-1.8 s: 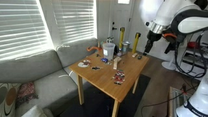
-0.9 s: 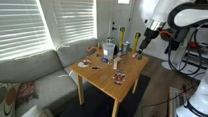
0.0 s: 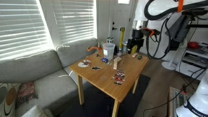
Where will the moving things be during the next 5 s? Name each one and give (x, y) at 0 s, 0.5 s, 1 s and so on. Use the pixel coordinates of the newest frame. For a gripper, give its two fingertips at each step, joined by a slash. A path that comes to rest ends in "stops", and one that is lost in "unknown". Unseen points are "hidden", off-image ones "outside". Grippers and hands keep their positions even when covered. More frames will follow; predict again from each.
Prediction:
wooden block: (117, 59) (117, 59) (117, 59) (117, 59) (117, 59) (117, 59) (117, 59) (117, 60) (117, 59) (119, 59) (120, 64)
gripper: (137, 52)/(130, 54) (137, 52)/(129, 54) (133, 55)/(124, 56) (127, 57)/(117, 57) (124, 59)/(115, 59) (122, 59)/(113, 60) (120, 61)/(112, 62) (118, 62)/(114, 62) (117, 62)/(114, 62) (121, 60)/(118, 61) (122, 64)/(120, 65)

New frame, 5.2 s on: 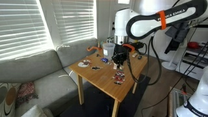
wooden block: (120, 66) (116, 69) (112, 72) (110, 74) stops
gripper: (121, 66)/(119, 67) (120, 67)/(117, 69) (115, 71)/(112, 72) (112, 74)/(108, 76) (115, 65)/(107, 68) (121, 62)/(112, 64) (122, 62)/(113, 64) (120, 62)/(113, 63) (117, 63)/(114, 64) (117, 63)/(114, 63) (115, 64)/(112, 65)

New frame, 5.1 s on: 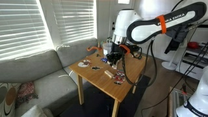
wooden block: (112, 65) (107, 70) (105, 73) (104, 76) stops
gripper: (114, 65)/(111, 66) (110, 70)/(107, 71) (106, 74)/(103, 75) (106, 76)/(104, 77) (106, 75)/(104, 77) (106, 76)/(103, 77) (107, 76)/(104, 78) (110, 70)/(101, 74) (113, 65)/(102, 67) (114, 65)/(104, 66) (117, 64)/(107, 63)

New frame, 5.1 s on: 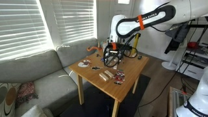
wooden block: (116, 64) (116, 64) (116, 64) (116, 64) (117, 64) (118, 67) (118, 67) (117, 66) (116, 66) (114, 66) (110, 69)
gripper: (118, 64)/(107, 63) (119, 65)/(109, 65) (119, 67)/(112, 66) (117, 67)/(114, 66) (119, 67)/(116, 66) (120, 70)/(117, 69) (119, 69)/(116, 68) (119, 69)/(115, 68) (118, 68)/(115, 67) (115, 68)/(112, 67) (111, 71)/(108, 69)

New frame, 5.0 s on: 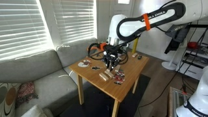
wooden block: (110, 69) (107, 70) (106, 71) (105, 72) (105, 72) (105, 73) stops
gripper: (111, 71)/(108, 69) (108, 72)/(105, 70) (107, 73)/(104, 71) (107, 74)/(104, 72) (106, 74)/(104, 72) (106, 75)/(103, 73) (105, 74)/(103, 73) (105, 75)/(102, 73) (105, 75)/(102, 73) (105, 75)/(102, 73) (107, 74)/(100, 71)

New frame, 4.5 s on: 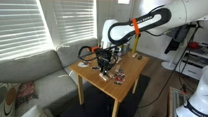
gripper: (105, 75)/(102, 73) (107, 74)/(100, 70) (114, 68)/(105, 64) (124, 67)/(114, 64) (124, 66)/(114, 64) (122, 66)/(114, 65) (123, 67)/(113, 66) (120, 69)/(115, 68) (120, 70)/(116, 69) (121, 69)/(118, 68) (119, 72)/(116, 71)

